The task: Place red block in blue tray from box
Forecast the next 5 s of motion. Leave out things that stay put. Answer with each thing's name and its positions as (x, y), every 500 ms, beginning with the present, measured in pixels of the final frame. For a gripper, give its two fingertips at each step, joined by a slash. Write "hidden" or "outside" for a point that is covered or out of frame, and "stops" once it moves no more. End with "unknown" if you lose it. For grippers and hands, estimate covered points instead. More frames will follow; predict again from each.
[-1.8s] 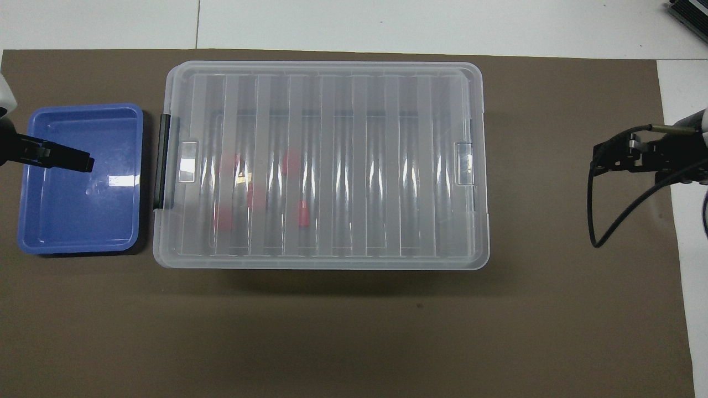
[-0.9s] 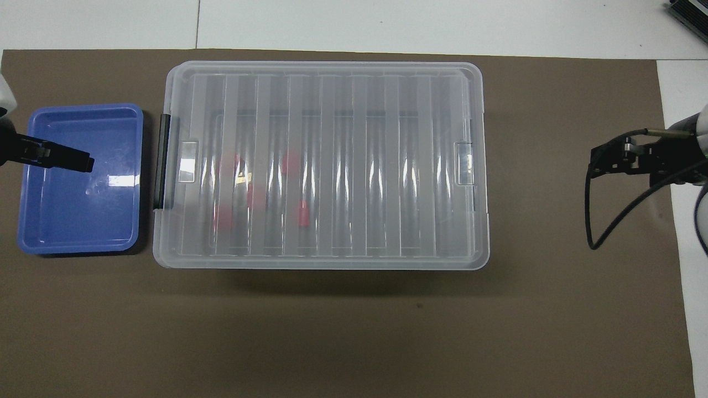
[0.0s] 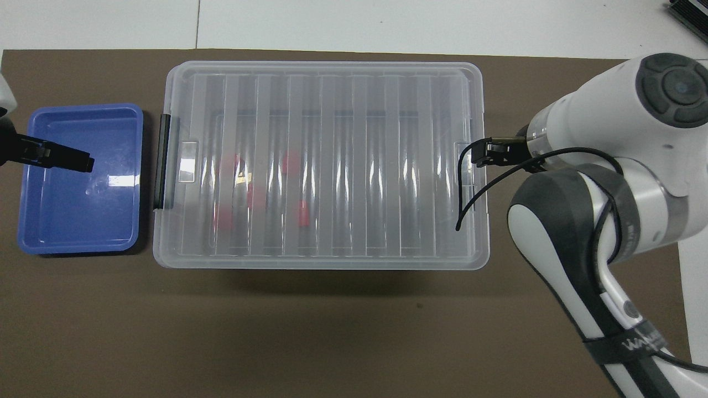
clear plastic lid: (323, 164) (323, 164) (327, 164) (367, 164) (407, 165) (428, 165) (444, 166) stops
robot's left gripper: (86, 163)/(29, 153) (86, 163)/(29, 153) (86, 163)/(29, 153) (86, 164)/(29, 154) (95, 161)/(35, 162) (185, 144)/(131, 166) (240, 141)/(196, 160) (270, 170)/(234, 191) (275, 192)/(236, 202) (275, 197)/(238, 204) (269, 200)/(246, 203)
robot's right gripper: (521, 171)/(478, 168) (514, 183)/(473, 182) (525, 183)/(483, 182) (565, 178)/(524, 181) (603, 178)/(565, 187) (629, 177)/(592, 191) (638, 178)/(599, 193) (653, 185)/(597, 186) (670, 176)/(605, 171) (674, 183)/(609, 176) (673, 192)/(608, 186)

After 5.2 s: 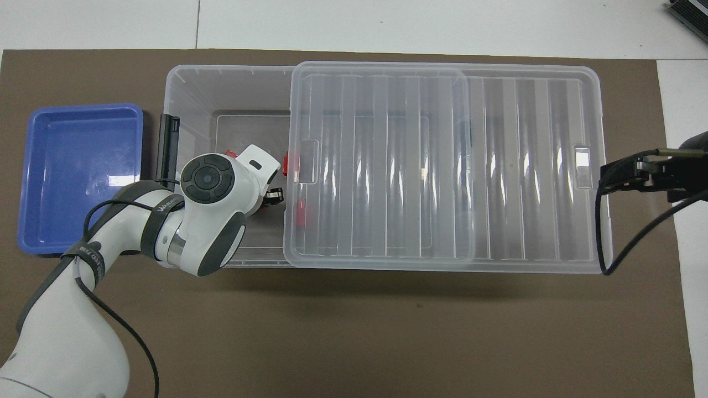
clear plastic lid: (446, 166) (446, 166) (446, 166) (446, 166) (446, 166) (444, 166) (430, 166) (394, 165) (362, 164) (346, 164) (335, 164)
red block: hidden (245, 191) (200, 175) (102, 163) (75, 160) (77, 167) (85, 175) (88, 176) stops
robot's left gripper: (264, 201)/(250, 203) (245, 184)/(229, 187) (195, 171)/(176, 175) (99, 166)/(80, 166) (76, 170)/(59, 169) (83, 178)/(67, 177) (92, 184)/(77, 183) (96, 183)/(81, 183) (97, 183)/(83, 183) (102, 184)/(77, 183) (98, 176)/(68, 175)
robot's right gripper: (673, 194)/(609, 188) (673, 195)/(608, 188) (657, 177)/(613, 170) (642, 161)/(641, 161) (629, 157)/(629, 157) (615, 165)/(614, 165) (599, 164)/(598, 164) (553, 171)/(553, 171) (527, 175)/(526, 175) (512, 180)/(512, 180) (497, 183)/(497, 183)

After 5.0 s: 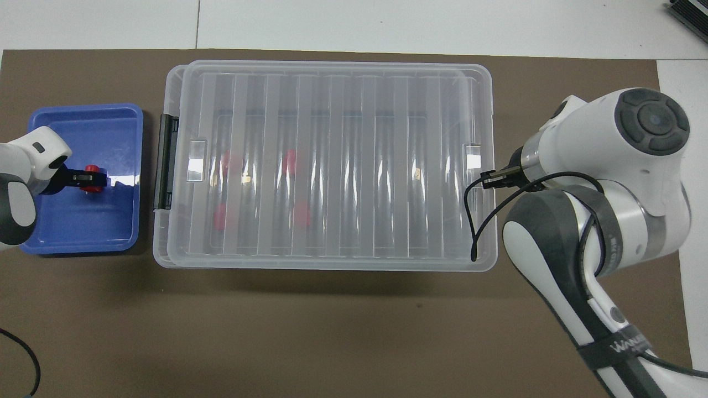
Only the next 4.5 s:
robot's left gripper: (97, 175)/(66, 174) (80, 147)/(30, 143) (131, 149)/(73, 144) (137, 167)/(78, 160) (141, 184)/(78, 173) (148, 187)/(87, 178) stops
robot's right gripper: (496, 184)/(496, 184) (495, 183)/(495, 183) (545, 178)/(533, 178) (626, 187)/(571, 178) (671, 187)/(610, 174) (672, 192)/(611, 180) (660, 192)/(599, 181) stops

